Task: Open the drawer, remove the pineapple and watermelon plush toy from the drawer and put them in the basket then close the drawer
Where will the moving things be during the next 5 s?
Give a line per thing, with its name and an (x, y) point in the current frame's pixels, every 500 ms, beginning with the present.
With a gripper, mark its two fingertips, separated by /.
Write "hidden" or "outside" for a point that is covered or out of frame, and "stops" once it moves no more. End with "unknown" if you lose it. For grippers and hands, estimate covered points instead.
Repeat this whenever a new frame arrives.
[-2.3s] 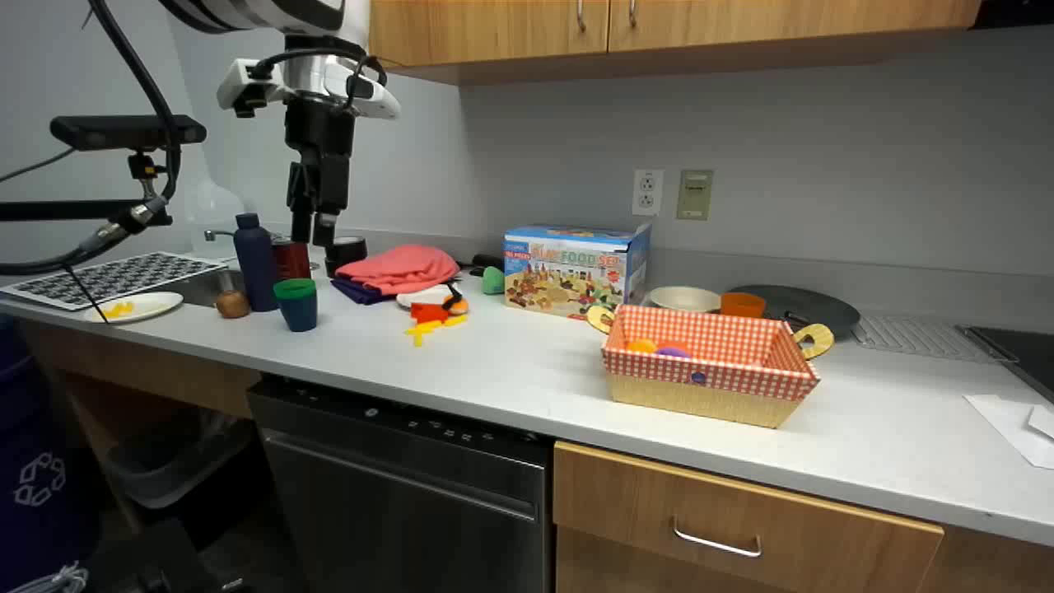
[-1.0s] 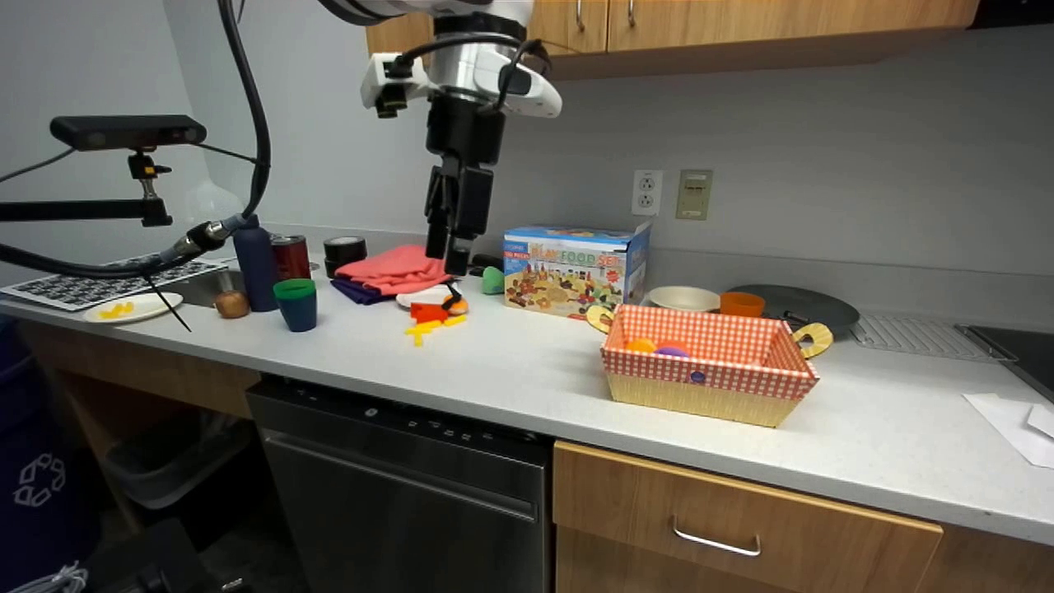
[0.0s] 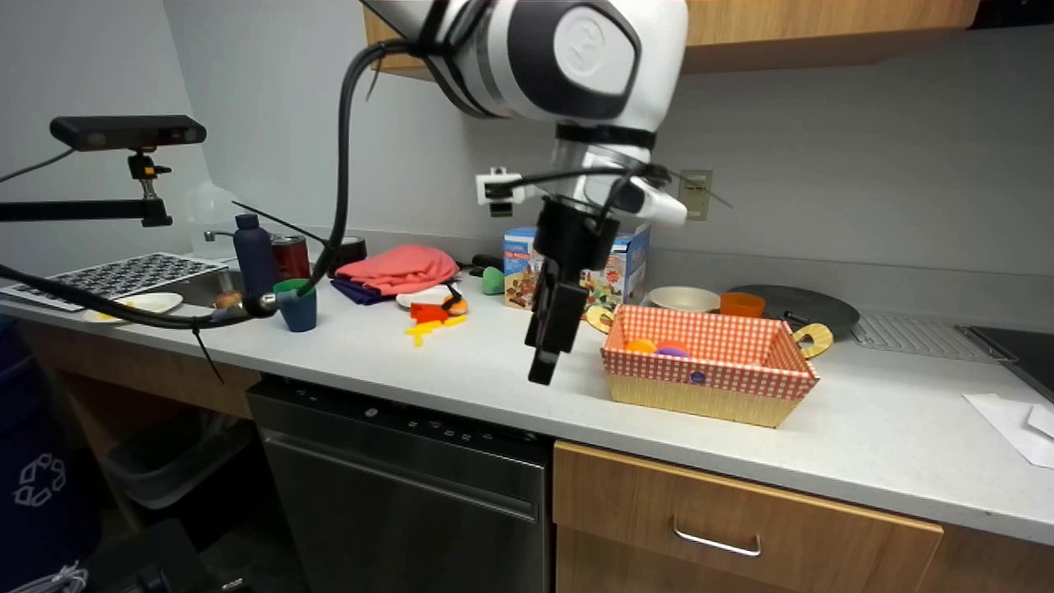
gripper: (541, 381)/(535, 348) (636, 458)/(640, 409) (646, 456)/(652, 407) (697, 586)/(704, 521) outside/(714, 552) outside/(738, 568) outside/(725, 535) outside/(704, 523) outside/(712, 538) outside/(717, 544) outside/(714, 544)

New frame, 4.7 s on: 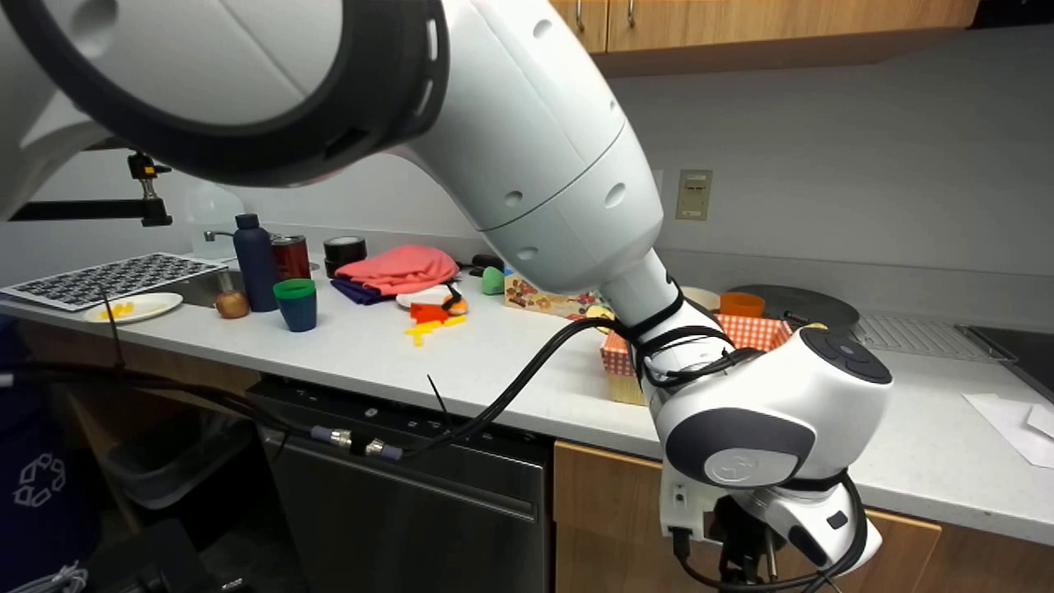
wooden drawer with white interior: (735, 524) (735, 524) (735, 524) (731, 531) (727, 539) (725, 545) (725, 549) (725, 548) (726, 544) stops
gripper: outside/(716, 543) outside/(713, 543) outside/(715, 549) outside/(717, 589) outside outside outside outside outside outside/(668, 533) (679, 573)/(656, 494)

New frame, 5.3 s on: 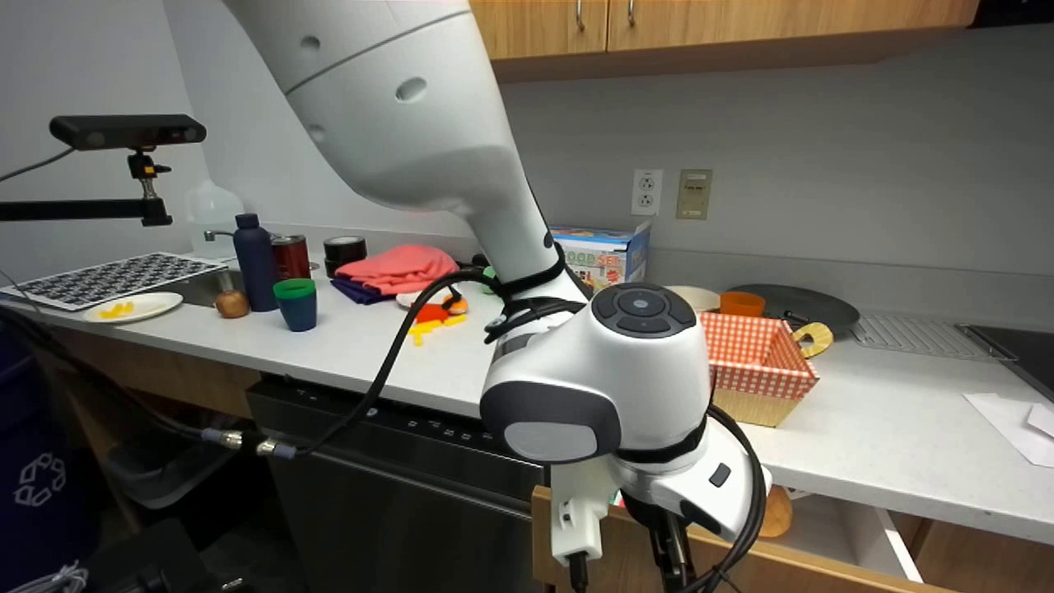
pineapple plush toy: (749, 509) (753, 532) (754, 574) (741, 590) stops
watermelon slice plush toy: (626, 497) (624, 516) (617, 561) (610, 586) stops
gripper: outside/(658, 519) outside/(705, 566) outside outside outside (741, 591)/(700, 543) (754, 583)/(704, 537) outside/(730, 551) outside/(719, 571) outside/(715, 574) outside

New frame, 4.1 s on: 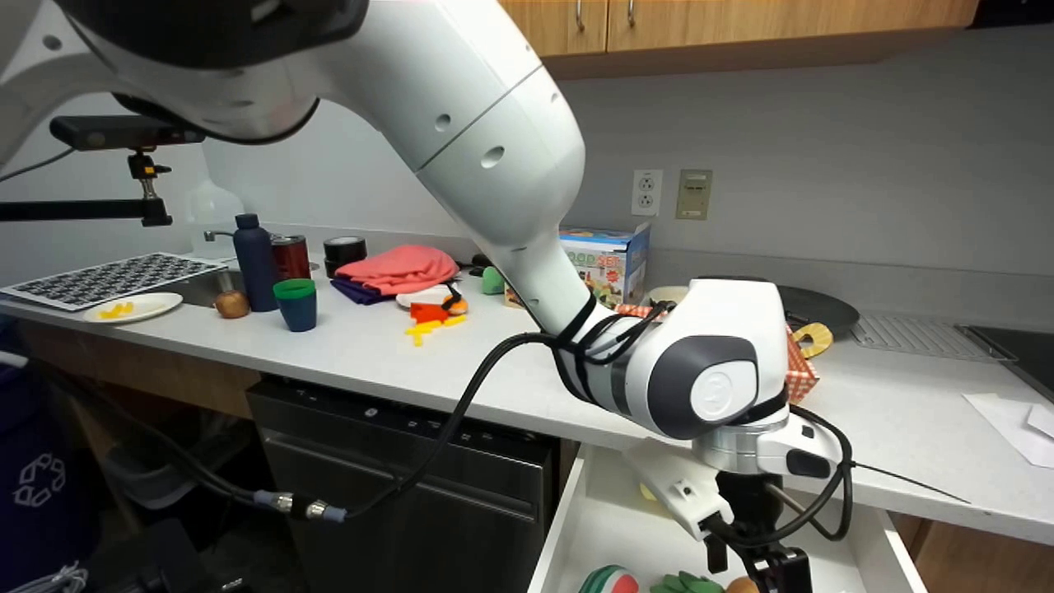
pineapple plush toy: (735, 590) (737, 590) (739, 590) (747, 590) (840, 590) (862, 505) (793, 361) (733, 309) (724, 331) (720, 343) (720, 344)
gripper: outside/(720, 573) outside/(717, 577) outside outside outside (866, 533)/(855, 526) (776, 354)/(768, 350) (716, 312)/(708, 308) (733, 334)/(696, 314) (759, 365)/(704, 336) (767, 390)/(704, 365)

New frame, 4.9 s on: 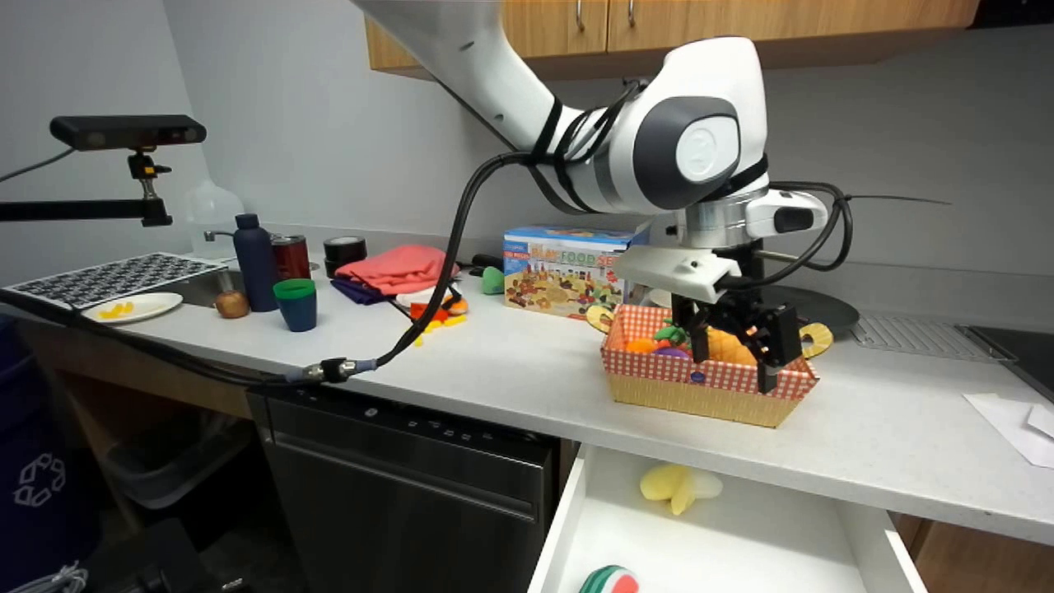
watermelon slice plush toy: (609, 588) (609, 588) (609, 588) (609, 588) (609, 588) (609, 588) (609, 588) (609, 588) (610, 588) (616, 587) (685, 568)
gripper: (767, 388)/(705, 362) (766, 394)/(703, 369) (770, 447)/(700, 416) outside outside outside outside/(605, 577) outside/(576, 575) outside/(573, 581) outside outside

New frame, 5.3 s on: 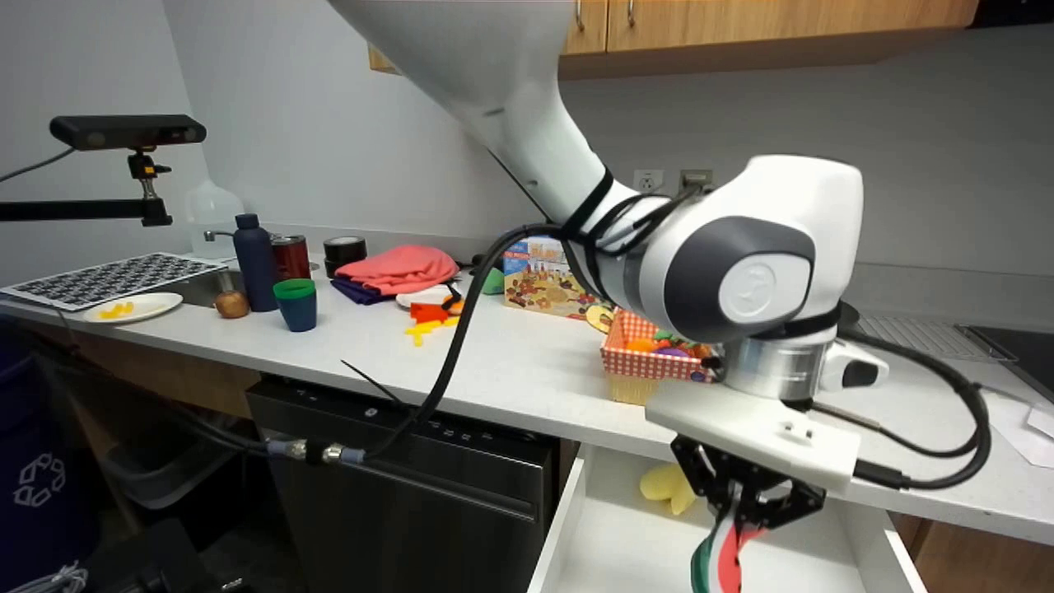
watermelon slice plush toy: (721, 558) (699, 440) (676, 321) (656, 292) (639, 323) hidden hidden hidden (636, 323) hidden hidden
gripper: (735, 549)/(725, 544) (722, 347)/(714, 345) (686, 255)/(680, 254) (681, 258)/(646, 251) (706, 284)/(647, 272) (753, 365)/(678, 358) (757, 498)/(660, 476) outside outside outside outside

